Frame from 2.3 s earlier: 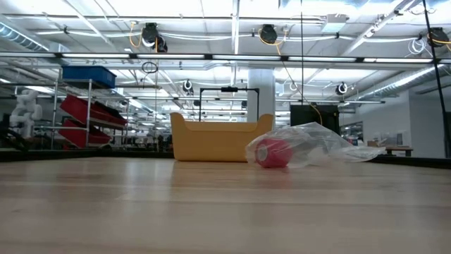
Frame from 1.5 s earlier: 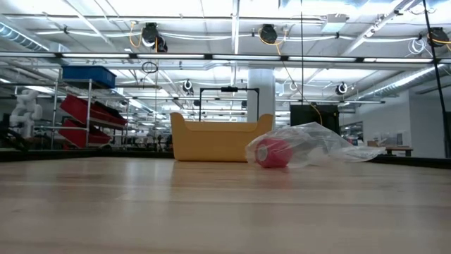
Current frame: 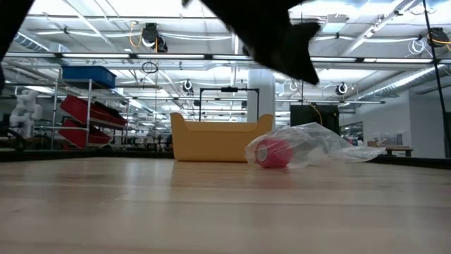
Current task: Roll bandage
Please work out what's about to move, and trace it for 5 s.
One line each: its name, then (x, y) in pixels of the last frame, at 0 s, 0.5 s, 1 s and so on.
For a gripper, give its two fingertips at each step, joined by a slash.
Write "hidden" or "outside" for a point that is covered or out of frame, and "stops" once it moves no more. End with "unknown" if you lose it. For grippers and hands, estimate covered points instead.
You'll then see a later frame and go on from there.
clear plastic bag: (308, 146) (295, 146) (255, 147) (225, 148) (225, 148) (222, 150) (218, 151) stops
red bandage roll: (273, 153) (263, 153) (229, 153) (202, 152) (202, 152) (205, 151) (209, 150) stops
black robot gripper: (317, 85)/(313, 83) (291, 142)/(283, 140) (242, 119)/(237, 117) (251, 78)/(246, 76) (299, 119)/(294, 116) (288, 131)/(278, 129) (278, 144)/(262, 141) (278, 138)/(261, 136) (274, 140)/(257, 135) (265, 150)/(250, 142) (252, 164)/(242, 154)

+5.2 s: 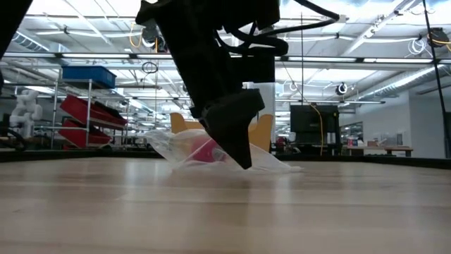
clear plastic bag: (215, 152) (212, 151) (210, 151) (208, 151) stops
black robot gripper: (247, 169)/(238, 158) (241, 167)/(234, 157) (235, 165)/(229, 156) (230, 163)/(225, 155) (227, 161)/(223, 155) (226, 161)/(222, 155) (228, 163)/(223, 157) (229, 163)/(224, 157) (229, 164)/(223, 158) (228, 165)/(223, 159) (223, 166)/(218, 159)

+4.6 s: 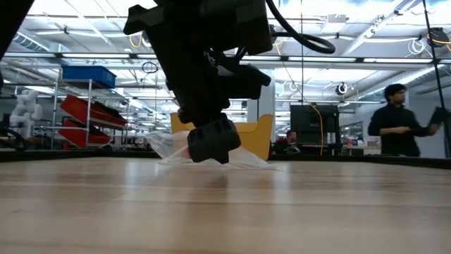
clear plastic bag: (206, 150) (205, 150) (204, 149) (200, 151) (198, 149) (196, 145) (208, 116) (257, 42) (273, 46) (266, 46) (262, 46)
red bandage roll: hidden hidden hidden hidden hidden hidden (221, 136) (292, 73) (306, 70) (292, 83) (285, 85)
black robot gripper: (225, 164)/(221, 158) (222, 164)/(217, 158) (213, 160)/(209, 156) (205, 166)/(202, 160) (205, 161)/(202, 158) (206, 150)/(203, 148) (217, 111)/(214, 110) outside outside outside outside

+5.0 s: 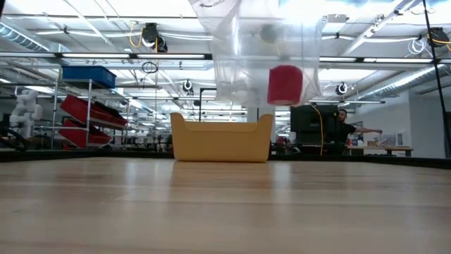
clear plastic bag: (262, 46) (254, 44) (247, 44) (240, 38) (234, 32) (225, 27) (217, 18) (226, 14) (257, 24) (275, 29) (285, 28)
red bandage roll: (285, 85) (272, 86) (259, 86) (253, 75) (247, 63) (237, 56) (230, 44) (242, 39) (279, 50) (297, 56) (307, 51)

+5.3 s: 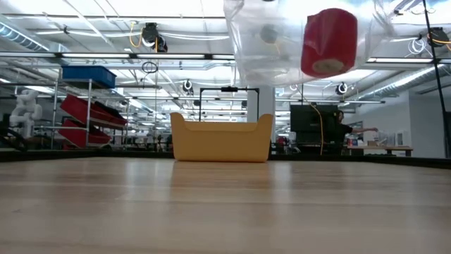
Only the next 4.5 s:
clear plastic bag: (304, 27) (309, 29) (313, 31) (318, 33) (323, 38) (328, 42) (332, 44) (329, 45) (326, 45) (315, 47)
red bandage roll: (329, 43) (336, 43) (343, 43) (350, 44) (356, 48) (361, 51) (367, 51) (365, 53) (363, 55) (353, 62)
dark green bandage roll: hidden hidden hidden (287, 60) (295, 66) (303, 72) (309, 74) (307, 75) (302, 74) (290, 78)

